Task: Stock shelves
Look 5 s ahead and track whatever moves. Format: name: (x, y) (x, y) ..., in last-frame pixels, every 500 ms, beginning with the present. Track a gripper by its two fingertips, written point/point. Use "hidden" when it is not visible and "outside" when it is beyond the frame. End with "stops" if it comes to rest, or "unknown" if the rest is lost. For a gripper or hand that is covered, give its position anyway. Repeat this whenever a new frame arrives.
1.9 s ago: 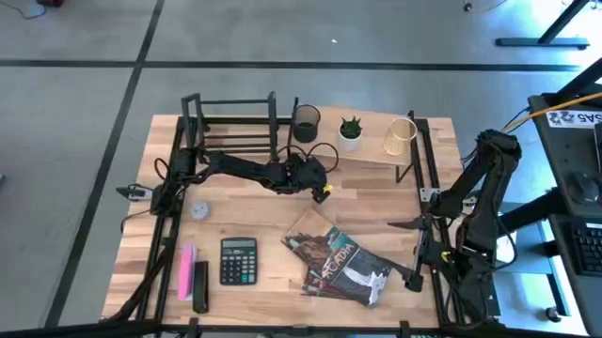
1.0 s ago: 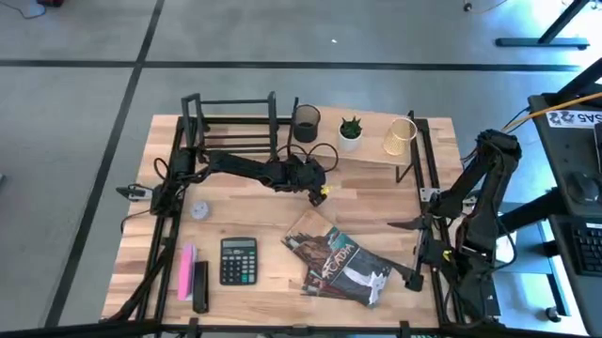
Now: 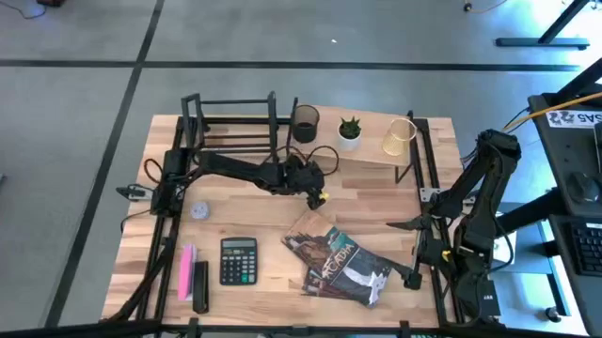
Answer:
small purple jar: hidden hidden (313, 179) (311, 168) stops
left gripper: (311, 185)/(303, 175) (314, 191)/(305, 183) (317, 189)/(307, 183) (315, 182)/(305, 177) (315, 192)/(305, 186) (311, 208)/(299, 201) (305, 216)/(294, 209) (303, 220)/(293, 212) (298, 221)/(288, 213) (286, 223)/(277, 215) (256, 236)/(248, 230)
right gripper: (386, 223)/(378, 257) (378, 215)/(369, 245) (373, 211)/(362, 238) (378, 202)/(373, 222) (392, 178)/(401, 182) (400, 168)/(413, 163) (404, 163)/(415, 154) (407, 158)/(417, 150) (406, 159)/(417, 151) (403, 169)/(416, 157) (369, 203)/(377, 199)

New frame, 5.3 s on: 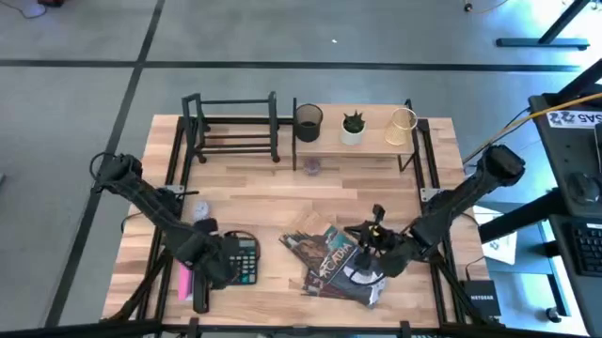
black calculator: (239, 261) (239, 261) (239, 261) (241, 260) (254, 258) (283, 241) (336, 219) (351, 202) (346, 195) (346, 190) (348, 187)
left gripper: (234, 246)/(228, 240) (224, 251)/(217, 245) (217, 255)/(210, 249) (223, 255)/(217, 251) (234, 254)/(228, 247) (243, 258)/(236, 250) (248, 257)/(241, 248) stops
right gripper: (343, 228)/(346, 231) (298, 229)/(298, 240) (261, 230)/(259, 247) (258, 232)/(255, 245) (261, 234)/(259, 243) (290, 222)/(290, 230) (343, 207)/(343, 214) (362, 191)/(360, 199) (358, 186)/(356, 193) (359, 183)/(358, 192) (362, 182)/(360, 192)

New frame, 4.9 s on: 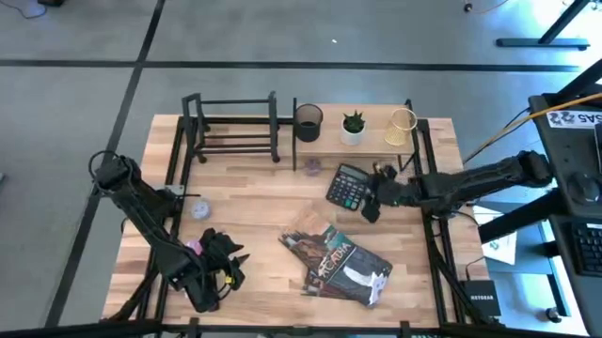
black calculator: (348, 187) (347, 187) (345, 185) (346, 184) (345, 183) (340, 178) (336, 176) (336, 176) (336, 174) stops
right gripper: (362, 181)/(360, 192) (361, 183)/(359, 192) (357, 180)/(357, 188) (363, 187)/(362, 192) (356, 195)/(355, 200) (352, 182)/(351, 187) (350, 176)/(349, 181) (349, 185)/(347, 190) (343, 196)/(341, 200) (338, 189)/(337, 193) (337, 192)/(336, 195)

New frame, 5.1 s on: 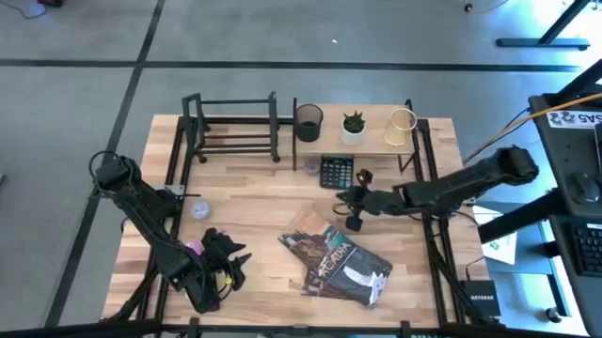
small pale blue jar: (199, 210) hidden hidden hidden hidden hidden hidden (232, 210) (240, 212) (245, 216) (274, 211)
left gripper: (252, 253)/(246, 245) (233, 240)/(232, 222) (214, 242)/(217, 222) (204, 230)/(210, 211) (198, 220)/(204, 202) (197, 216)/(202, 201) (206, 213)/(211, 199) (229, 216)/(235, 203) (237, 218)/(243, 205) (242, 223)/(248, 208) (271, 218)/(278, 204)
right gripper: (337, 193)/(336, 196) (340, 220)/(340, 222) (347, 223)/(347, 225) (347, 222)/(347, 224) (346, 222)/(346, 223) (346, 222)/(346, 223) (345, 222)/(345, 224) (344, 223)/(344, 225) (344, 223)/(344, 225) (344, 223)/(344, 225) (353, 227)/(353, 229)

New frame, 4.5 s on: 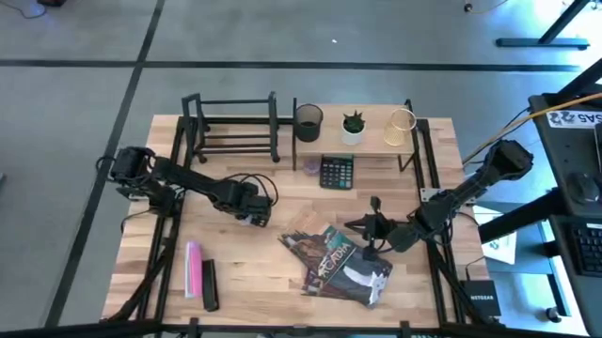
small pale blue jar: (245, 216) (274, 211) (304, 207) (330, 202) (344, 201) (351, 203) (353, 207) (354, 209) (355, 206) (359, 192) (366, 178)
left gripper: (242, 223)/(248, 208) (271, 218)/(278, 204) (301, 213)/(308, 199) (328, 209)/(335, 195) (341, 209)/(348, 194) (345, 214)/(349, 198) (326, 236)/(320, 219) (305, 253)/(291, 234) (291, 257)/(275, 239) stops
right gripper: (344, 223)/(344, 225) (353, 227)/(353, 229) (362, 230)/(362, 232) (369, 233)/(369, 235) (369, 233)/(369, 235) (370, 231)/(368, 234) (369, 222)/(360, 231) (366, 211)/(353, 226) (362, 201)/(350, 215) (366, 187)/(356, 199) (372, 177)/(360, 185)

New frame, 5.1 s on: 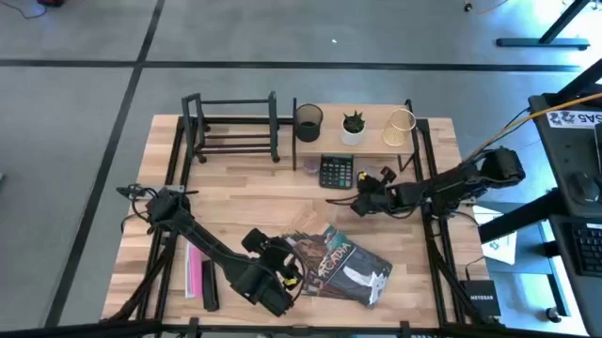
pink stapler: (193, 269) (193, 269) (193, 269) (193, 269) (193, 269) (193, 269) (193, 269) (193, 269) (193, 269) (195, 267) (204, 263)
left gripper: (291, 256)/(275, 238) (291, 256)/(275, 238) (290, 257)/(275, 239) (290, 257)/(275, 239) (290, 257)/(275, 239) (284, 270)/(269, 250) (244, 282)/(219, 263) (214, 286)/(189, 277) (204, 282)/(185, 279) (203, 275)/(189, 276) (214, 269)/(199, 273)
right gripper: (373, 176)/(360, 182) (386, 182)/(379, 189) (376, 177)/(372, 182) (369, 174)/(367, 178) (362, 176)/(359, 179) (353, 209)/(353, 211) (353, 218)/(353, 220) stops

